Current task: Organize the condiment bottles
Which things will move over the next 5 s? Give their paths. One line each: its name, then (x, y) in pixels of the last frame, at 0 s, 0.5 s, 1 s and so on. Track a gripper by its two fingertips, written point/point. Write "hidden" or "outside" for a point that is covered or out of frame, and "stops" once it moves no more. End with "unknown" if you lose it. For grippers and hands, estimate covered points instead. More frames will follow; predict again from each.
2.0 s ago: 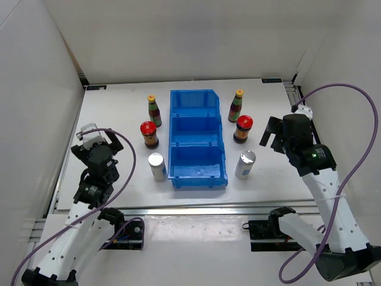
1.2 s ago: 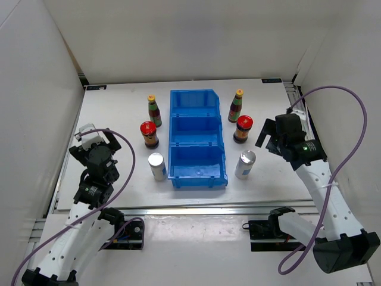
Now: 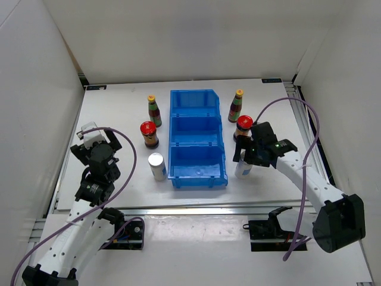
white silver-lidded shaker: (245, 164) (245, 164) (241, 150) (221, 147) (211, 156) (210, 160) stops
robot's left gripper: (85, 145)/(106, 134) (84, 146)/(106, 135) (84, 146)/(105, 135) (84, 146)/(105, 135) (82, 146)/(104, 134) (88, 144)/(110, 135) (129, 134)/(150, 134) (150, 148)/(168, 150) (147, 158)/(166, 158) (149, 162)/(164, 162) (148, 159)/(163, 159)
robot's right gripper: (234, 159)/(254, 163) (239, 161)/(254, 163) (235, 151)/(250, 150) (214, 148)/(229, 144) (204, 157)/(217, 154) (200, 156)/(221, 152) (215, 133)/(239, 131) (213, 143)/(236, 140) stops

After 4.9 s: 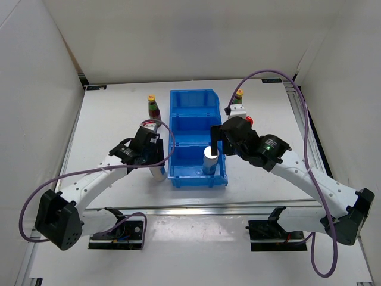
white silver-lidded shaker: (157, 167) (160, 140) (173, 152) (182, 161) stops
robot's left gripper: (149, 162)/(163, 161) (150, 135)/(166, 135) (173, 143)/(188, 147) (177, 154)/(191, 158) (176, 149)/(195, 153) (145, 122)/(168, 129) (110, 145)/(134, 147) (113, 139)/(136, 142) stops
robot's right gripper: (212, 145)/(235, 142) (218, 145)/(241, 143) (230, 139)/(254, 139) (235, 139)/(259, 140) (245, 140)/(269, 144) (239, 127)/(261, 128) (238, 123)/(258, 125) (234, 129)/(253, 131) (237, 128)/(252, 131) (237, 130)/(252, 132) (227, 117)/(243, 118)

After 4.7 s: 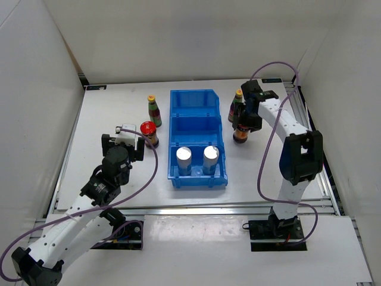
red-lidded sauce jar: (242, 129) (231, 129) (220, 128) (210, 128) stops
robot's left gripper: (114, 139)/(137, 141) (114, 139)/(137, 141) (113, 139)/(136, 141) (113, 139)/(136, 141) (114, 139)/(137, 141) (127, 138)/(149, 142) (135, 126)/(155, 127) (142, 123)/(160, 122) (142, 132)/(160, 131) (142, 132)/(157, 132) (141, 131)/(157, 132)
robot's right gripper: (235, 129)/(250, 131) (218, 115)/(233, 115) (204, 126)/(219, 124) (203, 132)/(218, 130) (201, 124)/(220, 122) (228, 109)/(251, 107) (237, 119)/(261, 118) (236, 122)/(261, 119) (235, 126)/(259, 123) (235, 129)/(259, 126) (235, 132)/(259, 128)

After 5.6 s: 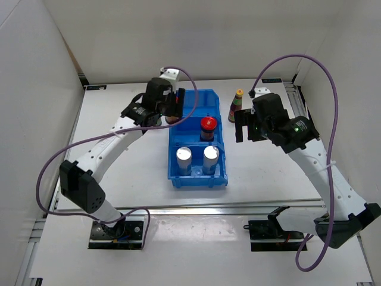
red-lidded sauce jar: (171, 111) (183, 124) (186, 127) (188, 129) stops
yellow-capped sauce bottle: (236, 107) (236, 107) (236, 107) (236, 107) (236, 107) (236, 107) (236, 107) (236, 107) (236, 106) (234, 103) (225, 95)
robot's left gripper: (165, 104)/(182, 107) (177, 117)/(192, 121) (180, 124)/(195, 127) (181, 122)/(198, 125) (175, 105)/(195, 110) (134, 112)/(156, 118) (109, 139)/(132, 142) (110, 138)/(133, 139) stops
robot's right gripper: (237, 134)/(261, 131) (240, 136)/(264, 133) (243, 139)/(267, 135) (243, 139)/(268, 135) (243, 136)/(267, 133) (236, 116)/(257, 114) (231, 107)/(250, 105) (228, 95)/(244, 93) (232, 96)/(240, 95) (234, 98)/(242, 97) (217, 83)/(225, 80)

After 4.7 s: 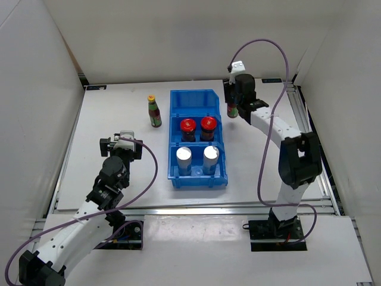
yellow-capped sauce bottle: (233, 101) (221, 94) (212, 94) (207, 98) stops
robot's left gripper: (111, 137)/(134, 138) (111, 137)/(134, 138) (111, 137)/(134, 138) (112, 137)/(134, 138) (111, 137)/(134, 138) (111, 137)/(134, 138) (122, 124)/(144, 126) (146, 107)/(164, 110) (148, 99)/(166, 100) (146, 101)/(161, 102) (147, 101)/(155, 102)
robot's right gripper: (227, 92)/(236, 89) (214, 84)/(222, 82) (206, 84)/(213, 82) (201, 91)/(208, 89) (201, 95)/(208, 93) (196, 88)/(214, 84) (235, 73)/(259, 72) (250, 108)/(274, 108) (250, 115)/(273, 114) (250, 115)/(272, 115) (250, 123)/(272, 123)

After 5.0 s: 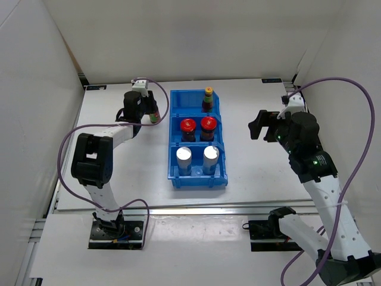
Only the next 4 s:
yellow-capped sauce bottle: (152, 108) (152, 94) (179, 90) (189, 94) (186, 99) stops
robot's left gripper: (147, 101)/(155, 102) (147, 85)/(156, 85) (178, 68)/(188, 70) (185, 93)/(193, 95) (181, 92)/(193, 95) (178, 84)/(196, 88) (129, 59)/(155, 60) (92, 144)/(117, 140) unknown
robot's right gripper: (250, 123)/(272, 123) (252, 127)/(274, 126) (253, 131)/(275, 130) (255, 136)/(277, 135) (256, 138)/(279, 136) (256, 139)/(280, 137) (259, 134)/(283, 138) (245, 139)/(267, 142) unknown

